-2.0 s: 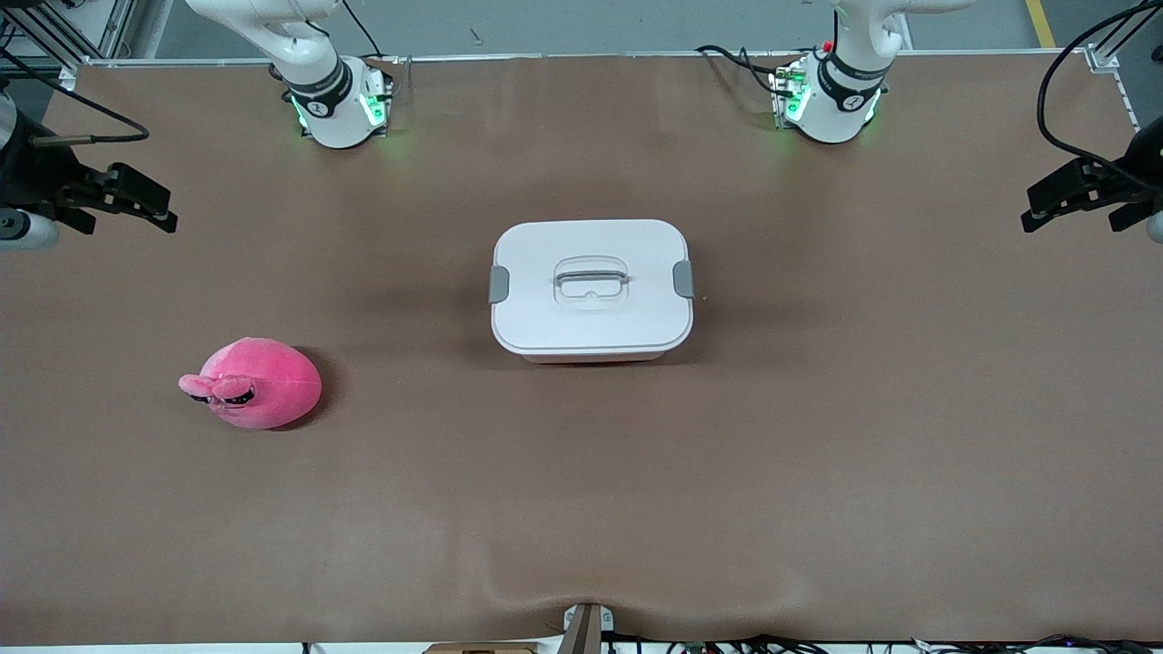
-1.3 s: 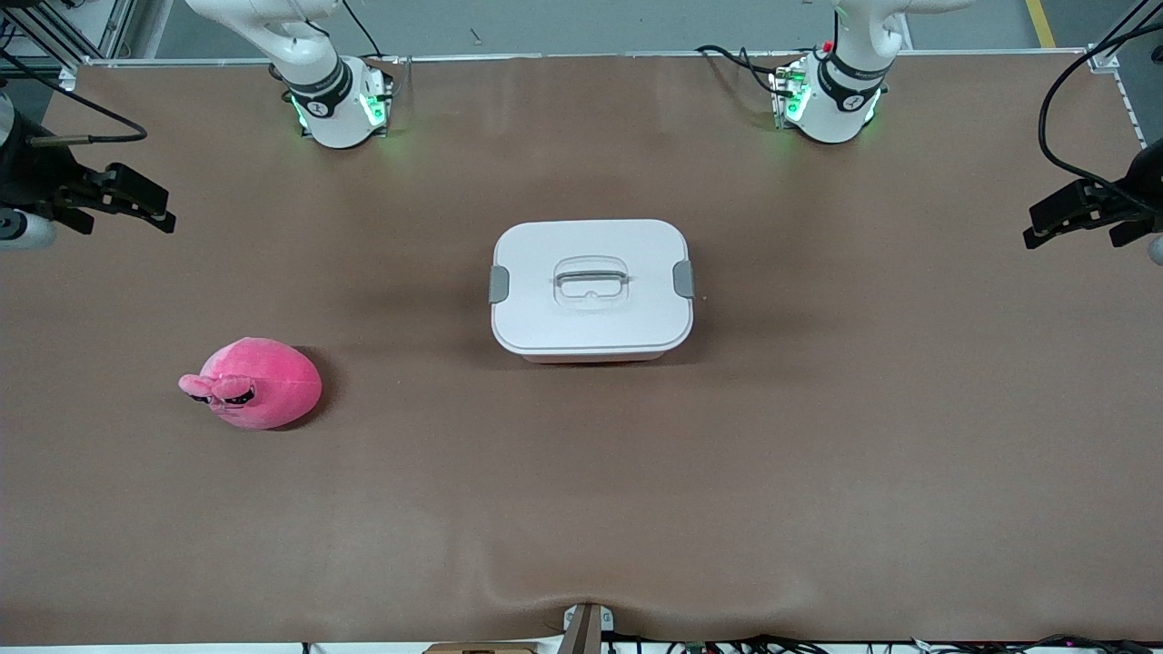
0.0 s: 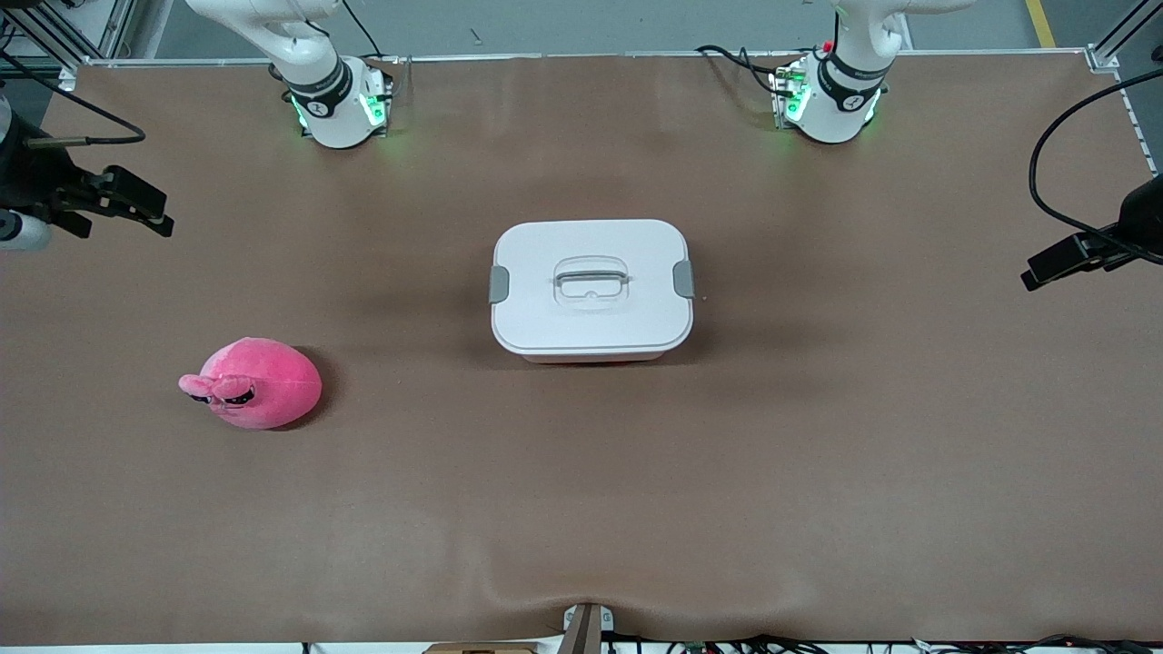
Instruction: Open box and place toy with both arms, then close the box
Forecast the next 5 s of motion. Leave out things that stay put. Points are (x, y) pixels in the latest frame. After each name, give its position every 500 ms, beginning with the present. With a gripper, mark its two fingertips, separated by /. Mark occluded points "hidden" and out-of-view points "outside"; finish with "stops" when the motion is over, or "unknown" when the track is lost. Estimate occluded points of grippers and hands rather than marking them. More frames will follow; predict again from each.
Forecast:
robot's left gripper: (1030, 284)/(1100, 265) (1005, 292)/(1064, 258) (957, 295)/(1002, 247) (911, 291)/(944, 235) (836, 284)/(860, 224) (785, 278)/(801, 215) (731, 283)/(741, 222) (691, 291)/(696, 231) (640, 292)/(641, 235) (616, 297)/(614, 244) (603, 306)/(602, 254)
robot's right gripper: (92, 231)/(168, 230) (92, 231)/(168, 230) (93, 233)/(169, 232) (94, 233)/(170, 232) (94, 234)/(170, 233) (94, 234)/(170, 233) (94, 235)/(170, 233) (112, 248)/(185, 247) (158, 312)/(225, 311) (197, 372)/(259, 356) (204, 389)/(262, 370)

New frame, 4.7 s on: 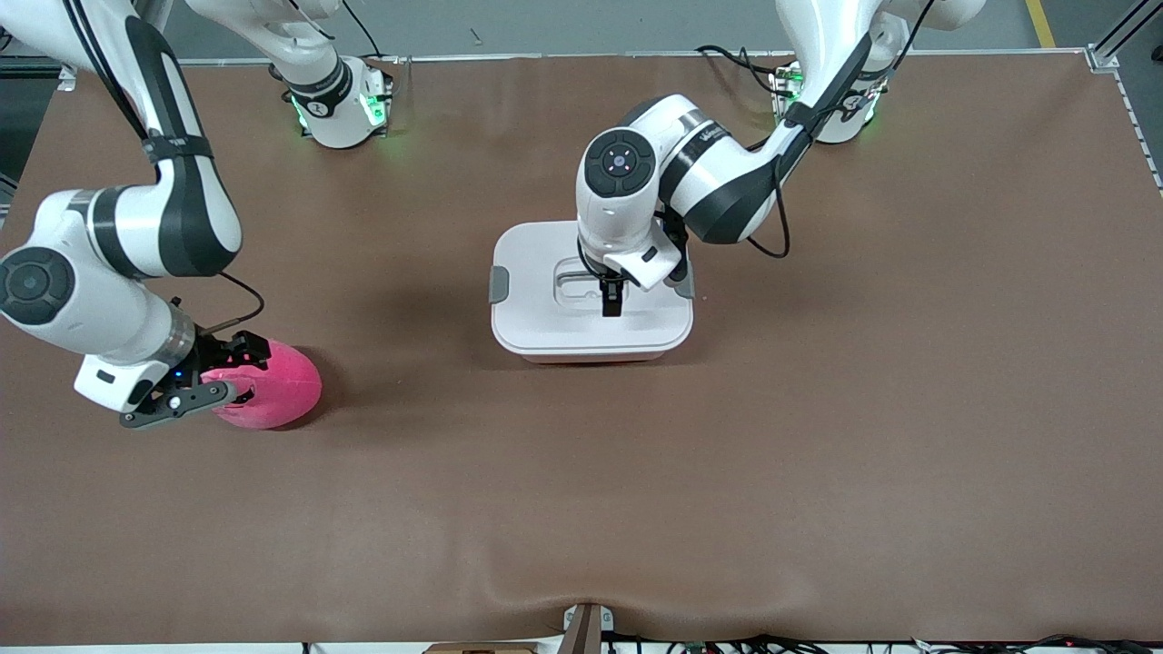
white box lid with grey handle: (591, 287) (591, 287) (591, 288) (592, 289) (592, 291) (594, 290) (605, 291) (634, 296) (671, 299) (706, 300) (750, 300)
pink plush toy: (256, 383) (256, 383) (258, 382) (262, 379) (265, 376) (267, 380) (271, 387) (284, 381) (307, 365) (380, 336) (436, 293)
robot's left gripper: (610, 305)/(609, 253) (595, 306)/(597, 256) (595, 307)/(595, 259) (595, 292)/(595, 279) (594, 286)/(594, 282) (595, 284)/(595, 281) (606, 283)/(606, 279) (634, 293)/(634, 289) (673, 293)/(673, 289) (709, 295)/(709, 291) (756, 293)/(756, 289)
robot's right gripper: (200, 384)/(260, 365) (207, 395)/(265, 376) (207, 395)/(264, 376) (219, 392)/(272, 374) (240, 382)/(259, 374) (245, 378)/(256, 373) (240, 384)/(249, 379) (244, 366)/(250, 358) (287, 346)/(291, 336) (379, 309)/(378, 300) (443, 253)/(439, 244)

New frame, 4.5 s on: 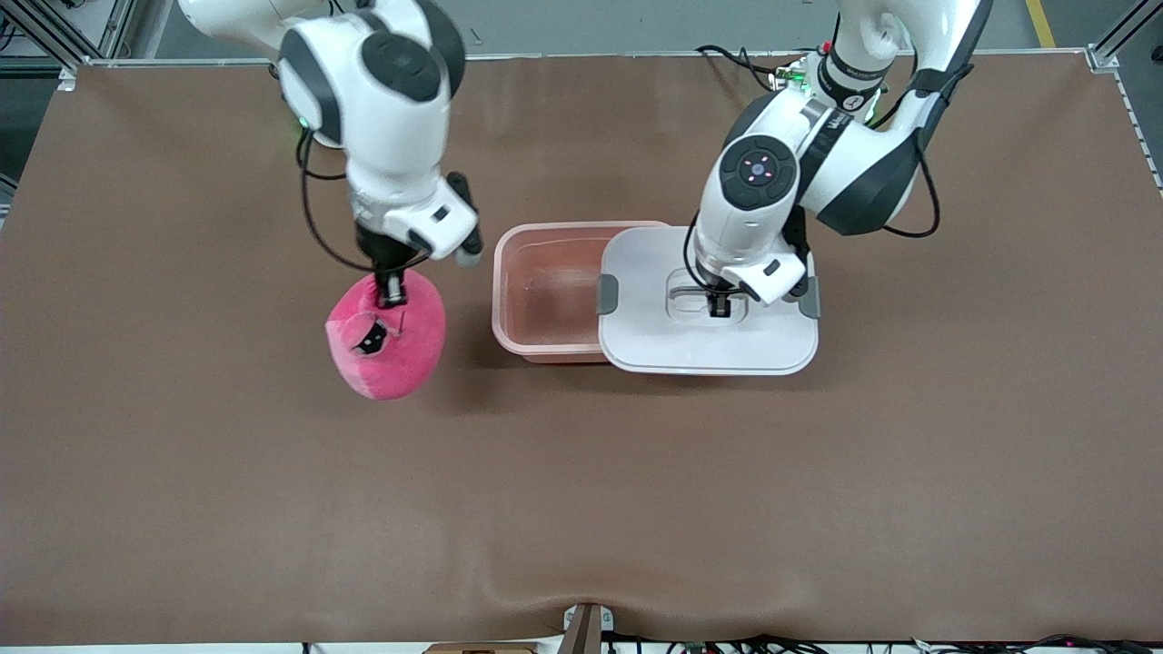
white box lid with grey handle: (709, 300) (754, 300) (786, 305) (811, 310) (837, 314) (836, 314) (805, 307) (767, 299) (716, 283) (683, 282) (654, 282)
pink plush toy: (385, 334) (440, 289) (481, 275) (496, 274) (573, 300) (583, 300) (583, 300) (583, 300) (583, 300) (583, 300) hidden
robot's left gripper: (713, 295)/(713, 291) (761, 294)/(761, 290) (786, 300)/(786, 296) (822, 306)/(822, 302) (850, 311)/(850, 307) (848, 311)/(848, 307) (827, 307)/(828, 303) (775, 294)/(776, 290) (724, 277)/(723, 273) (687, 274)/(686, 270) (658, 273)/(657, 269)
robot's right gripper: (384, 305)/(382, 296) (449, 250)/(445, 242) (500, 238)/(496, 231) (519, 247)/(511, 234) (549, 227)/(523, 183) (502, 258)/(494, 209) (351, 351)/(382, 297) (220, 369)/(280, 331) (163, 303)/(234, 280) (110, 264)/(177, 250) (128, 230)/(198, 220)

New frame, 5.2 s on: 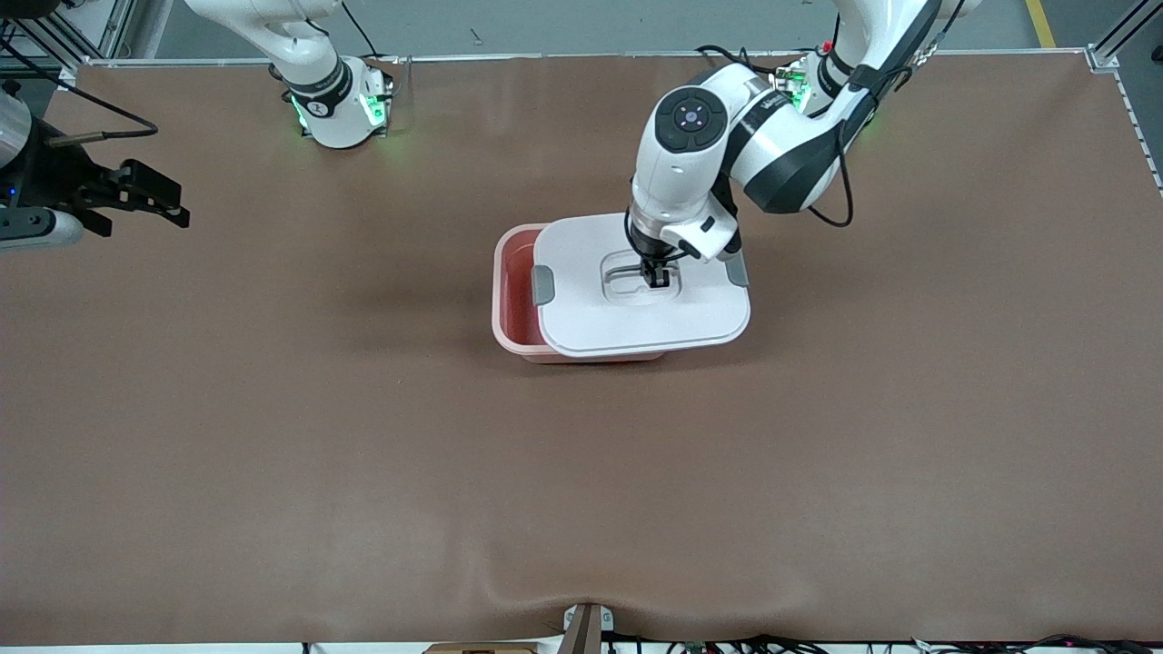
white box lid with grey handle: (642, 282) (619, 280) (608, 285) (600, 288) (594, 289) stops
robot's left gripper: (645, 273)/(645, 270) (624, 270)/(624, 267) (611, 276)/(611, 272) (601, 276)/(601, 273) stops

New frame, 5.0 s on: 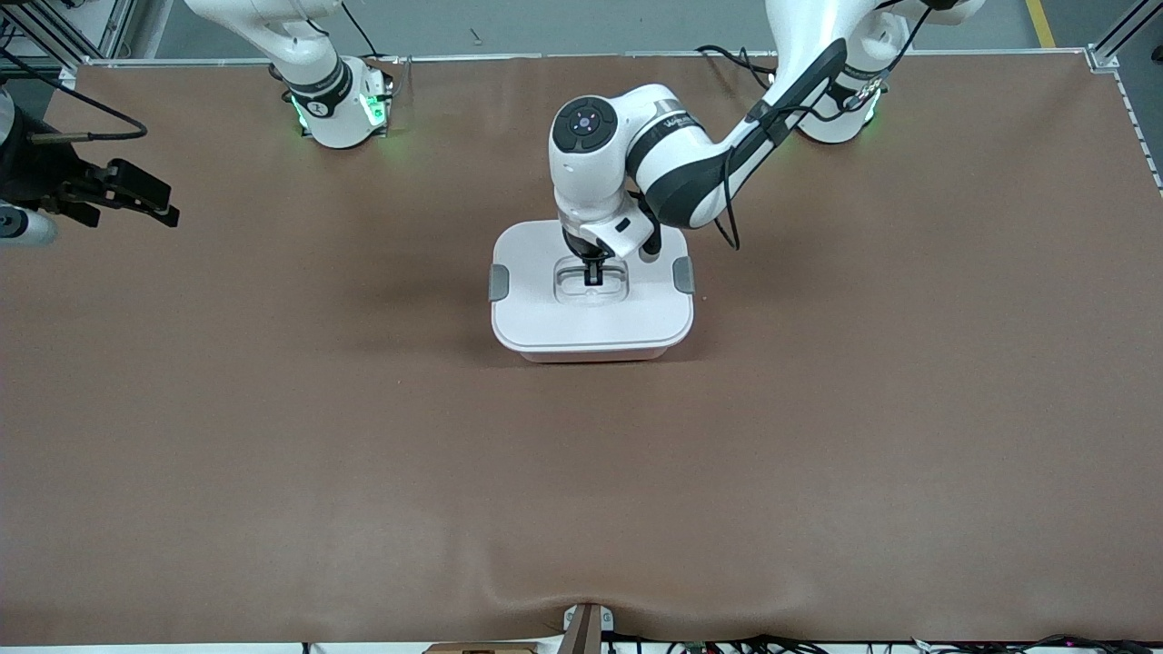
robot's left gripper: (595, 275)/(595, 271) (604, 286)/(603, 269) (623, 293)/(620, 242) (697, 312)/(704, 256) (744, 332)/(758, 275) (803, 350)/(825, 293) (835, 355)/(862, 299) (862, 341)/(894, 286) (919, 296)/(972, 255) (987, 249)/(1055, 218) (1037, 165)/(1119, 143)

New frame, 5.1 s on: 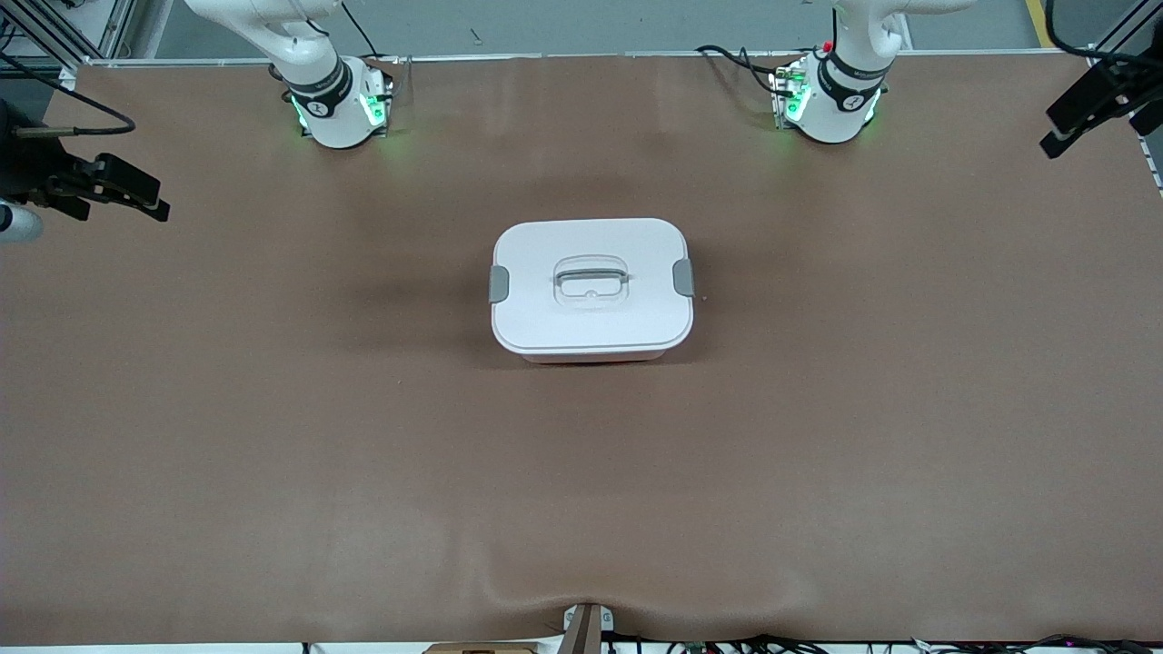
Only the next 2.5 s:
robot's left gripper: (1049, 153)/(1132, 132) (1040, 202)/(1121, 188) (1026, 207)/(1109, 200) (1023, 205)/(1107, 204) (1021, 213)/(1104, 212) (1018, 216)/(1101, 214)
robot's right gripper: (90, 213)/(164, 214) (92, 213)/(165, 213) (92, 213)/(166, 213) (88, 212)/(161, 211) (63, 213)/(138, 208) (65, 211)/(139, 210)

